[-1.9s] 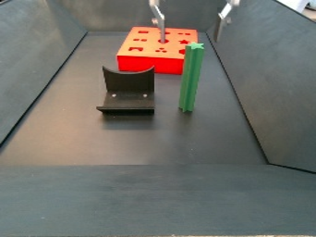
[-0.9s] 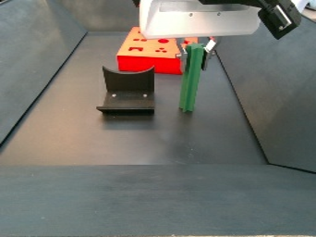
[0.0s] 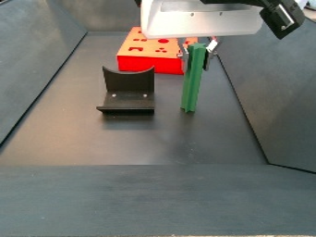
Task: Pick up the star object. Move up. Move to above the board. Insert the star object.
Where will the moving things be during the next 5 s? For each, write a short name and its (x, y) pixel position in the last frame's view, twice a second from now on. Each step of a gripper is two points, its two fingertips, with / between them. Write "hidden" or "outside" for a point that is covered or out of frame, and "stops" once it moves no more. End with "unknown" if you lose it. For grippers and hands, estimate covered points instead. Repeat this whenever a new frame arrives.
green star peg: (193, 78) (196, 62) (199, 45) (202, 30) (206, 15) (203, 5) hidden hidden hidden hidden (182, 6)
gripper: (186, 70)/(203, 69) (186, 64)/(204, 64) (190, 38)/(210, 38) outside outside outside outside outside outside outside outside

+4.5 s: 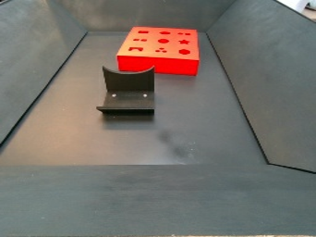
green star peg: hidden (182, 6) (188, 12) (188, 14) (187, 16) (187, 17) (186, 18) (186, 20) (187, 21) (188, 22) (189, 25)
gripper: outside outside outside (183, 2)/(196, 2) (183, 3)/(196, 3) (182, 2)/(195, 3) (180, 3)/(194, 3) (180, 5)/(193, 5) (182, 8)/(195, 8) (183, 11)/(196, 11) (183, 19)/(196, 20)

